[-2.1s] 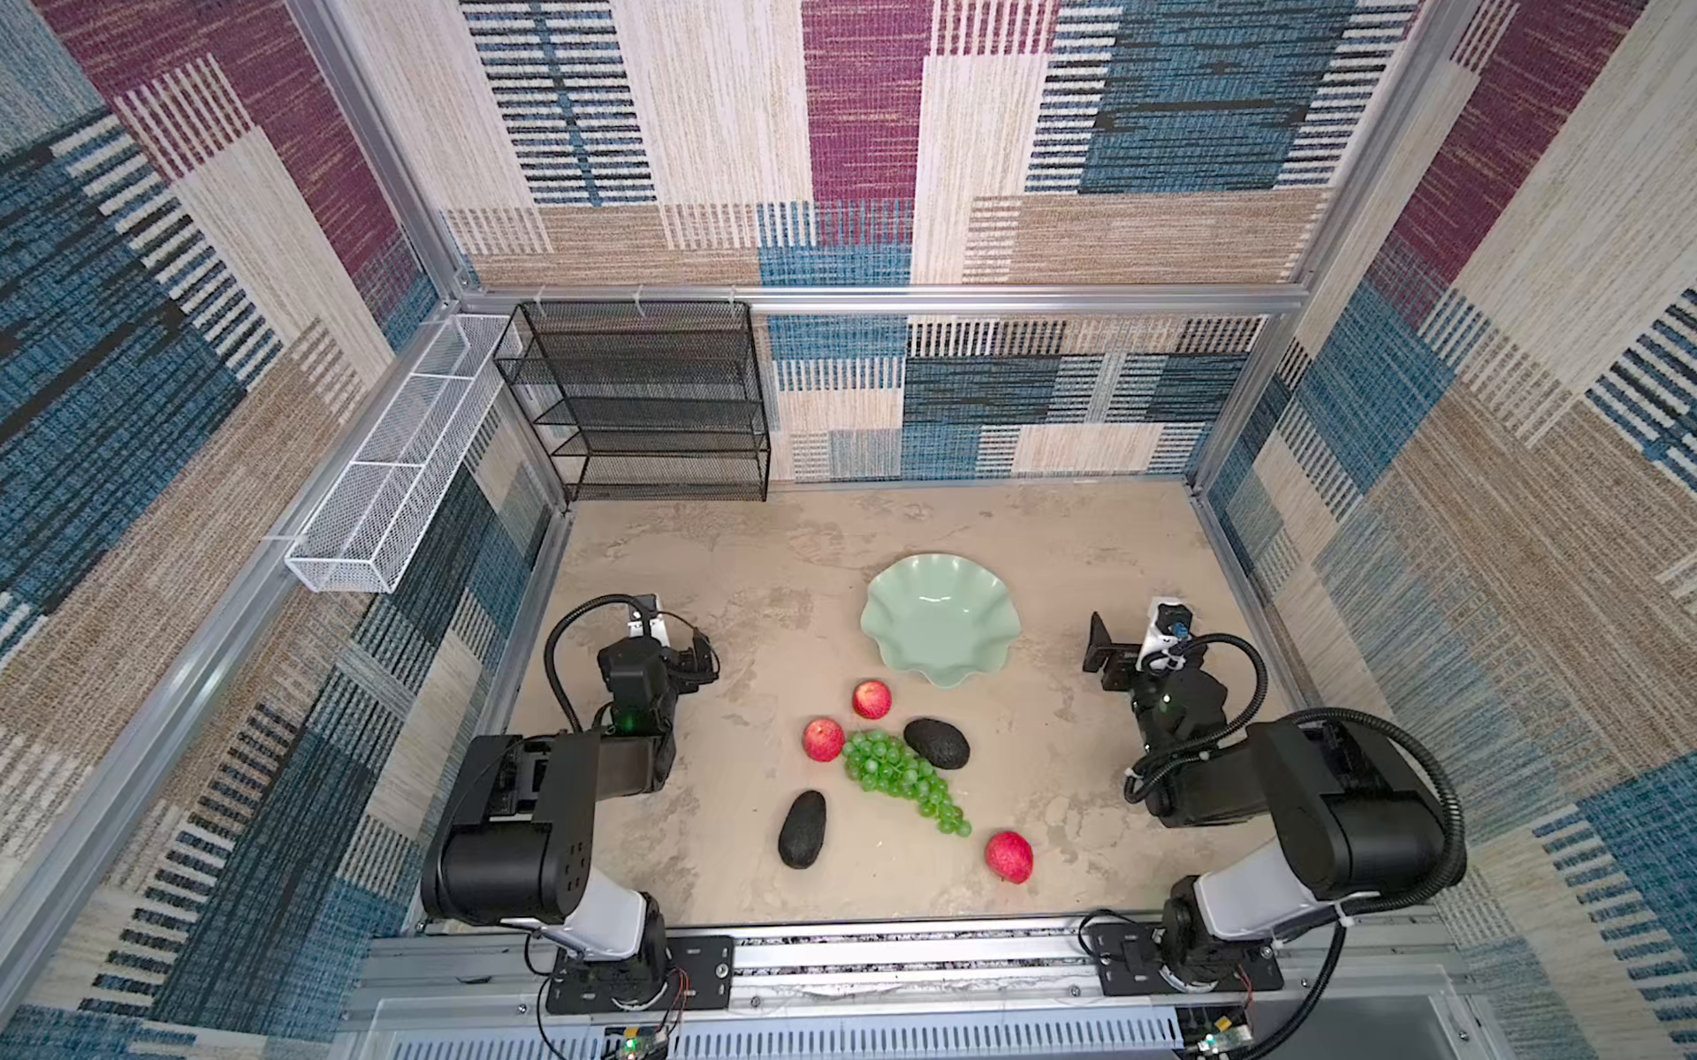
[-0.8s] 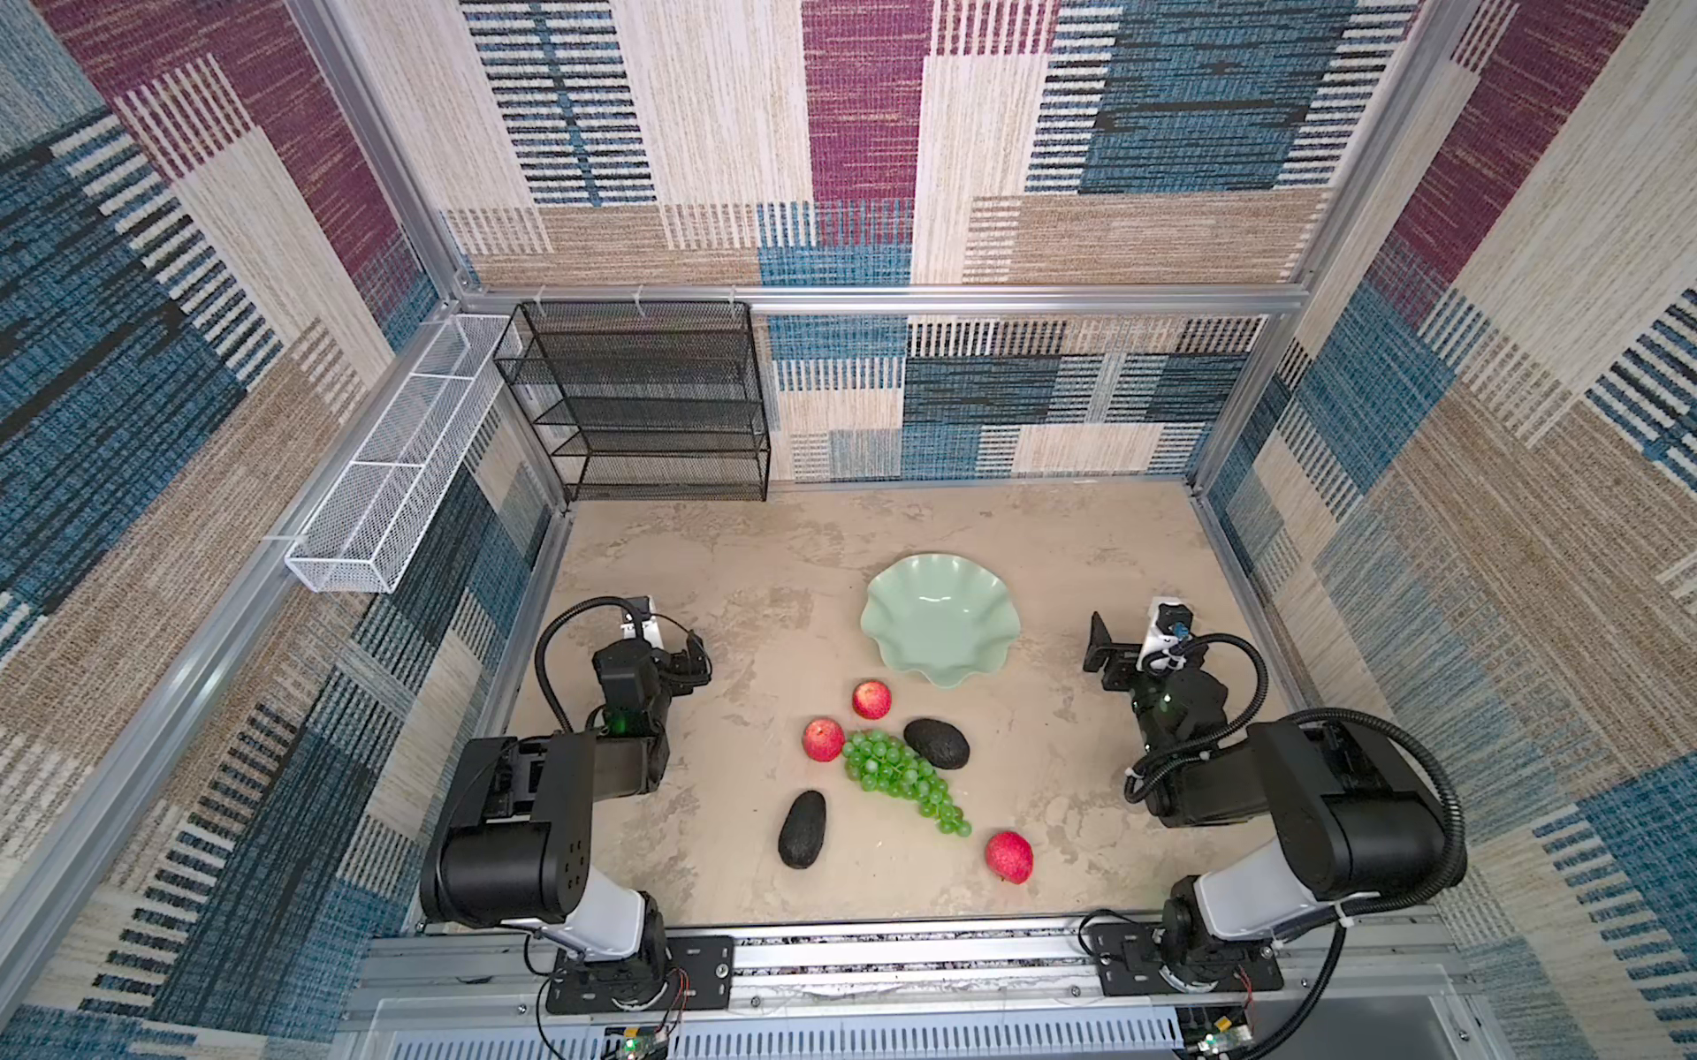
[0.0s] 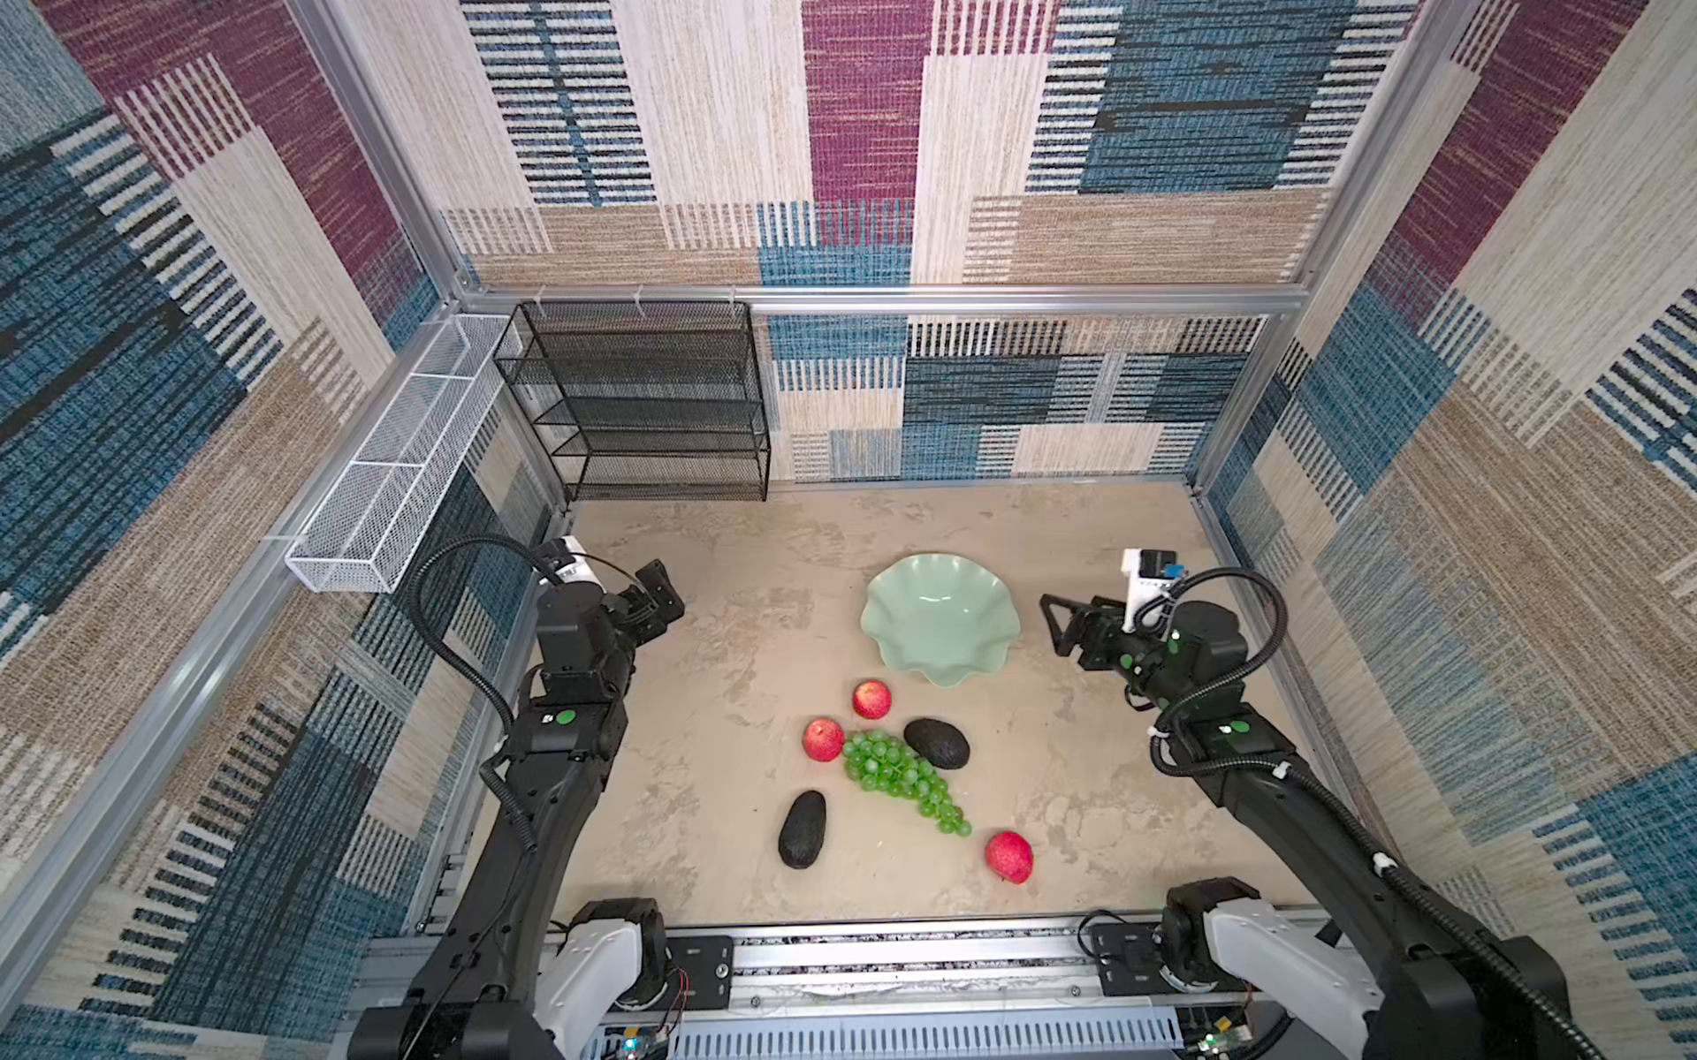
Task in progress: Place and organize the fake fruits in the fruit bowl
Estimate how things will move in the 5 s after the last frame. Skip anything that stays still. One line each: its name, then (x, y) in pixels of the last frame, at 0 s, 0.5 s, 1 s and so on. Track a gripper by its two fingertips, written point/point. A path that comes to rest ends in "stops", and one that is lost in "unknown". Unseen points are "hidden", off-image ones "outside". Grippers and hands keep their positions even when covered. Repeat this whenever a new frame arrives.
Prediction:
deep red round fruit: (1008, 856) (1008, 856) (1008, 856) (1008, 853) (974, 716) (934, 632) (918, 634) stops
dark elongated avocado: (801, 829) (801, 829) (801, 829) (801, 829) (801, 829) (801, 829) (801, 829) (801, 829) (801, 829) (796, 832) (825, 728)
robot's left gripper: (597, 599)/(660, 565) (627, 601)/(685, 570) (622, 603)/(681, 571) (621, 605)/(680, 573) (629, 612)/(685, 581) (672, 675)/(721, 646) (701, 745)/(749, 718) (738, 789)/(791, 770) (754, 813)/(813, 804) (775, 822)/(816, 820) (807, 723)/(840, 725)
robot's right gripper: (1043, 600)/(1091, 602) (977, 759)/(1031, 761) (970, 830)/(1028, 834) (982, 840)/(1017, 845) (953, 703)/(986, 709) (916, 603)/(949, 602) (898, 619)/(936, 615) (915, 558)/(978, 557) (939, 589)/(1003, 588) (942, 597)/(1006, 597) (963, 610)/(1027, 612)

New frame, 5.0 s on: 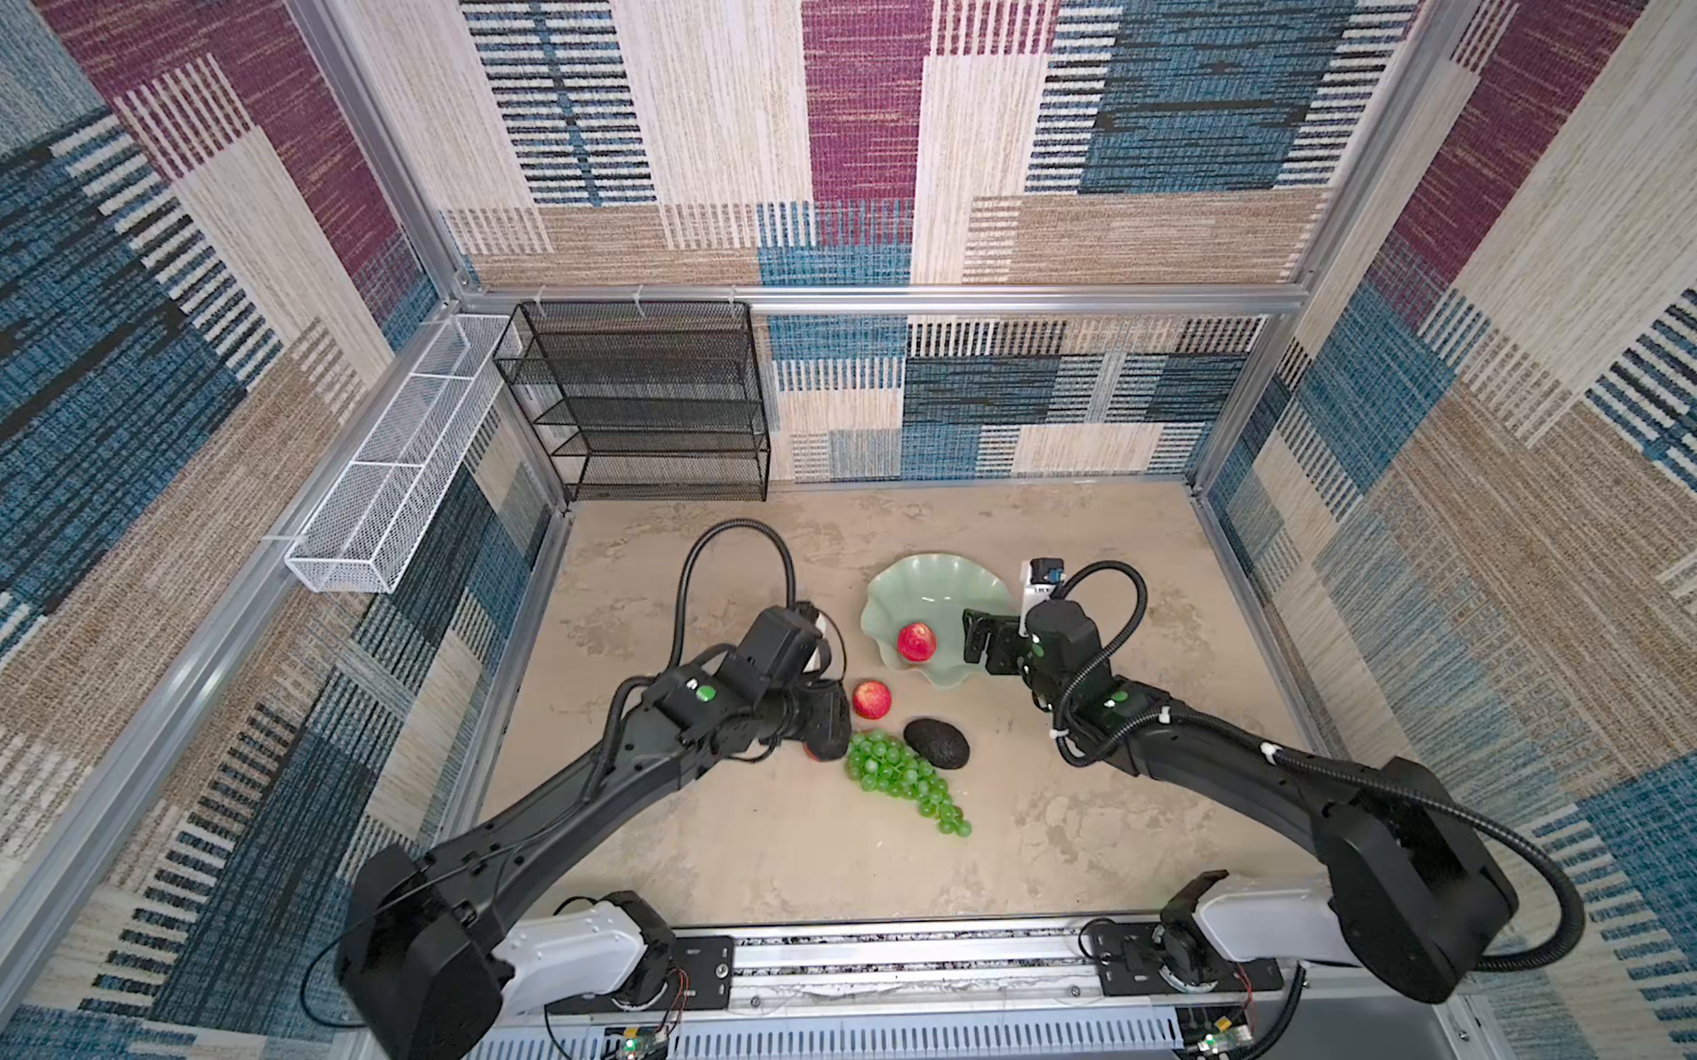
dark elongated avocado: (827, 721) (928, 608) stops
dark oval avocado: (936, 742) (936, 742) (936, 742) (936, 742) (938, 742) (954, 733) (977, 689) (935, 653) stops
robot's left gripper: (814, 705)/(846, 708) (928, 575)/(957, 580) (926, 604)/(953, 606) (916, 578)/(957, 578) (775, 553)/(820, 542) (708, 596)/(757, 580) (706, 615)/(754, 598) (729, 674)/(772, 656) (748, 716)/(788, 698) (782, 741)/(826, 729) (792, 745)/(831, 735)
robot's right gripper: (966, 613)/(1030, 615) (1019, 645)/(1084, 652) (1005, 652)/(1071, 654) (966, 680)/(1021, 667) (916, 745)/(961, 717) (943, 745)/(975, 733) (969, 669)/(1005, 661) (920, 660)/(950, 640) (910, 655)/(950, 628) (927, 616)/(986, 587) (935, 631)/(994, 606)

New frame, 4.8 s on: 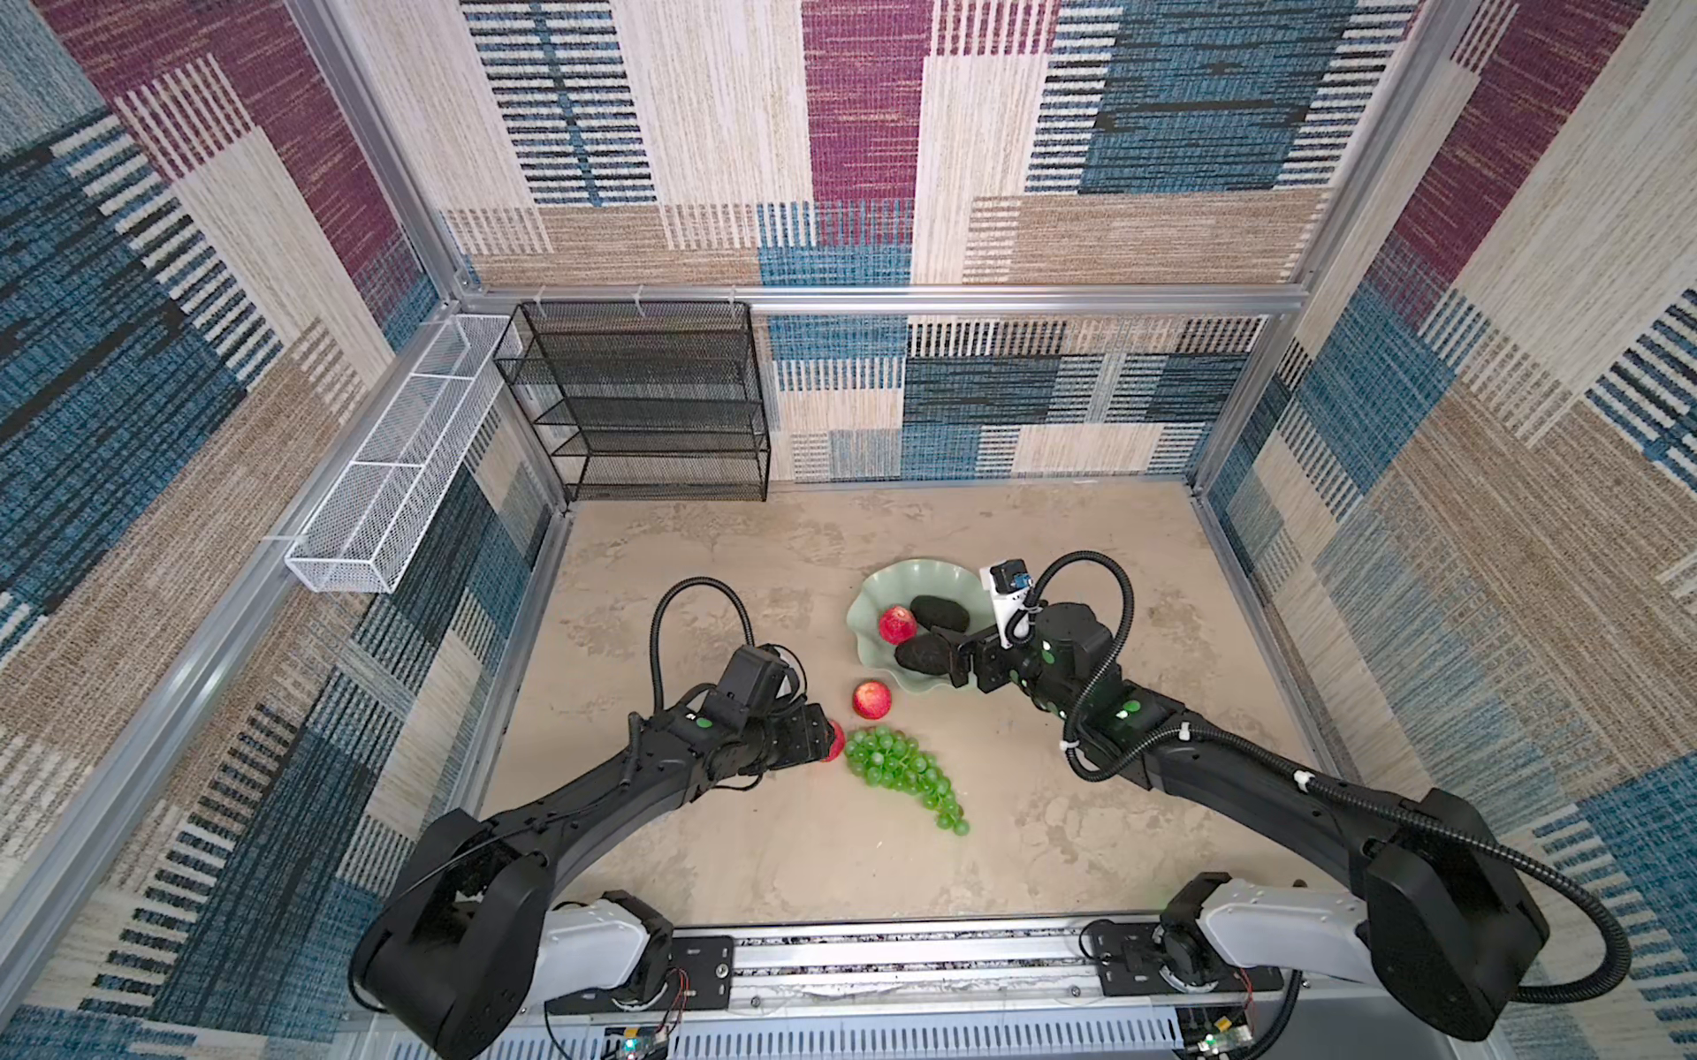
red apple: (825, 739) (814, 731) (915, 646) (969, 626) stops
red apple: (872, 700) (872, 700) (872, 700) (872, 700) (872, 700) (872, 700) (872, 700) hidden hidden (867, 652) (911, 583)
robot's left gripper: (789, 746)/(834, 735) (800, 735)/(827, 728) (884, 633)/(910, 631) (959, 620)/(984, 620) (955, 634)/(989, 634) (875, 576)/(913, 573) (692, 641)/(742, 621) (674, 654)/(725, 632) stops
robot's right gripper: (933, 631)/(993, 605) (935, 634)/(995, 609) (985, 645)/(1046, 639) (1032, 641)/(1095, 645) (1024, 643)/(1088, 646) (981, 645)/(1037, 638) (861, 711)/(909, 692) (846, 711)/(896, 698) (837, 697)/(883, 687) (840, 667)/(871, 659) (905, 574)/(936, 570)

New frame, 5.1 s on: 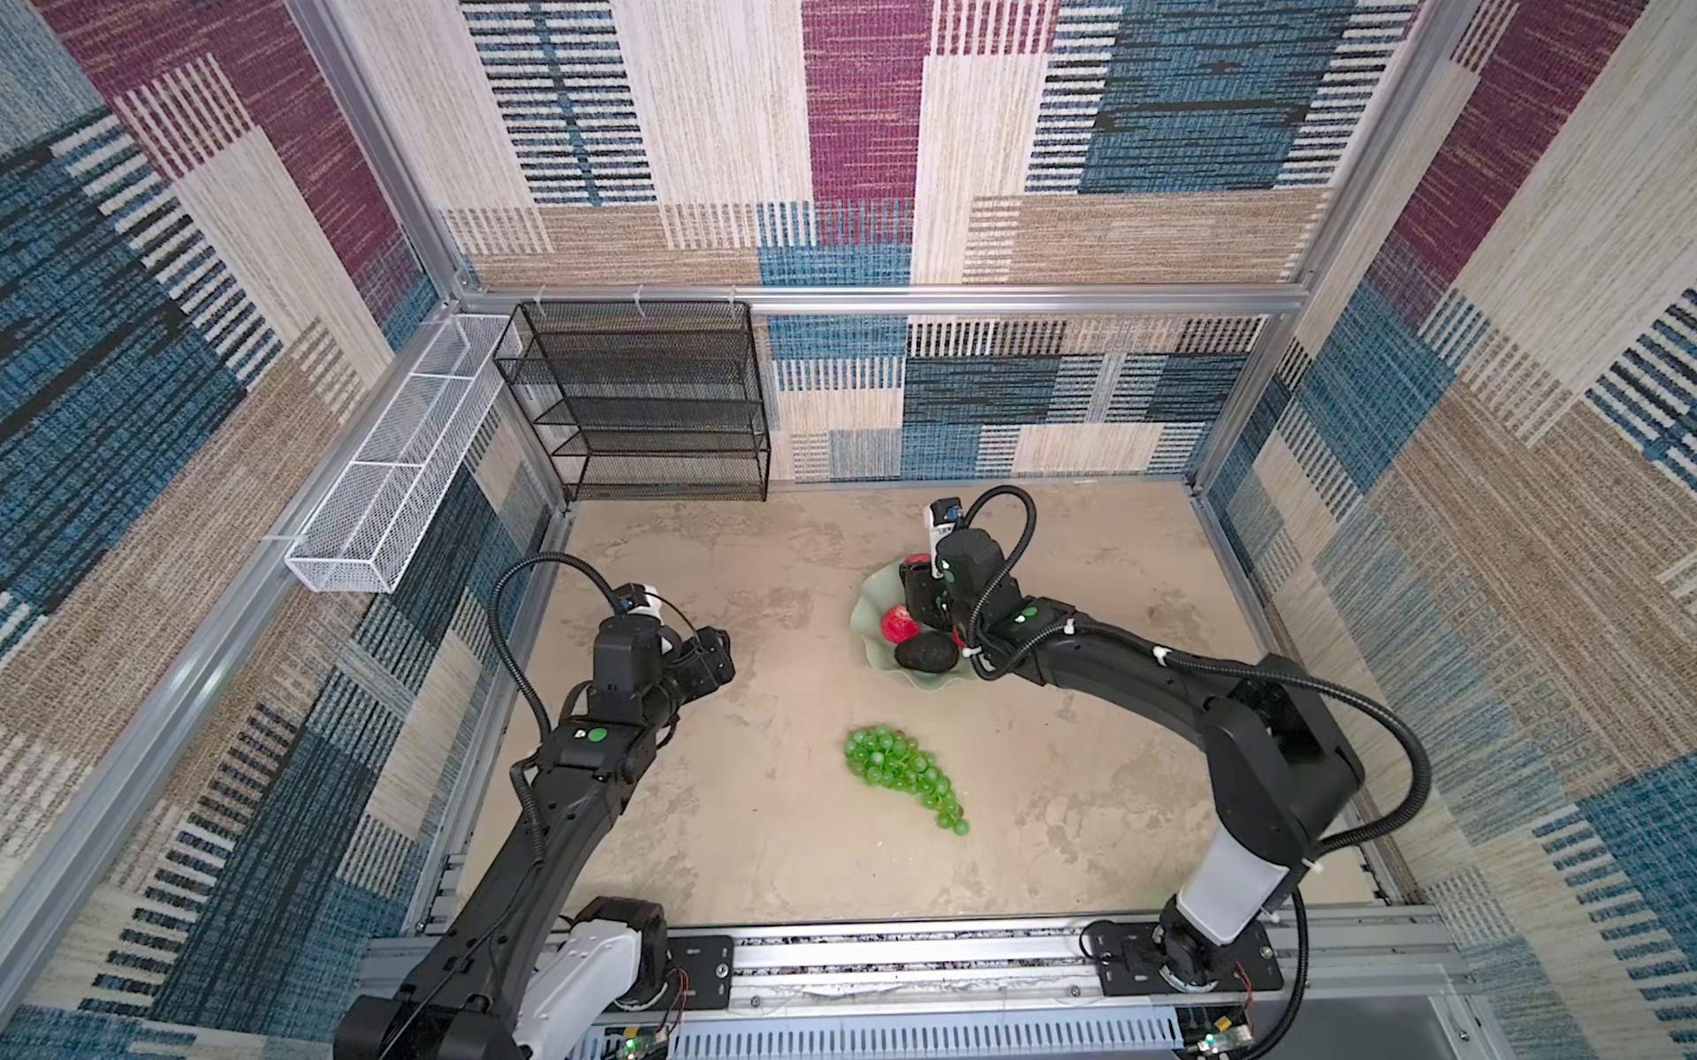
green grape bunch: (904, 771) (904, 771) (904, 771) (904, 771) (909, 771) (893, 728) (919, 626) (923, 603) (912, 628) stops
robot's left gripper: (675, 658)/(725, 636) (683, 663)/(732, 642) (734, 637)/(774, 629) (793, 623)/(821, 634) (807, 626)/(835, 648) (814, 632)/(843, 655) (818, 623)/(851, 646) (814, 614)/(853, 632) (776, 608)/(825, 613) (629, 658)/(699, 648) (618, 669)/(685, 656)
robot's right gripper: (901, 569)/(932, 564) (889, 580)/(922, 574) (899, 619)/(949, 601) (869, 775)/(910, 730) (876, 776)/(907, 748) (871, 739)/(891, 724) (913, 610)/(937, 603) (904, 602)/(932, 597) (922, 579)/(976, 567) (1058, 601)/(1128, 602) (1089, 630)/(1159, 631)

